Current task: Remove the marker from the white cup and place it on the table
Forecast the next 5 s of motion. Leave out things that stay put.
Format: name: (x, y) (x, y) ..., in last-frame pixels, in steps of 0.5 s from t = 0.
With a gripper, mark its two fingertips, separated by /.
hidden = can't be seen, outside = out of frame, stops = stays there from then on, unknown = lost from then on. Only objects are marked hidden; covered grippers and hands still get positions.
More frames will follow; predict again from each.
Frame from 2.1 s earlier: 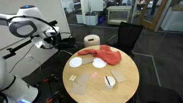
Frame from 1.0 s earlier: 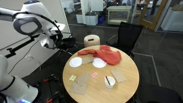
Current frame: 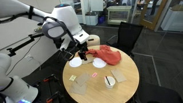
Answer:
gripper: (87, 60)/(87, 51) (90, 68)/(93, 59) (90, 70)/(94, 60) (91, 74)/(96, 65) (92, 77)/(99, 69) (99, 77)/(106, 70) (102, 77)/(108, 71) (102, 77)/(108, 71) (103, 78)/(108, 71) (103, 80)/(108, 73) (103, 80)/(107, 74)

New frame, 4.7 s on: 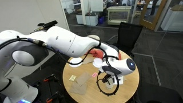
black marker: (108, 81) (108, 81) (108, 81) (109, 80) (109, 74) (104, 66) (100, 63) (100, 67) (100, 70) stops
gripper: (103, 80)/(108, 73) (103, 80)/(106, 75) (104, 78)/(105, 77) (104, 76)/(104, 75) (105, 69)/(106, 68) (98, 61)/(99, 60) (94, 60)/(95, 59) (95, 65)/(95, 64) (94, 69)/(94, 68) stops

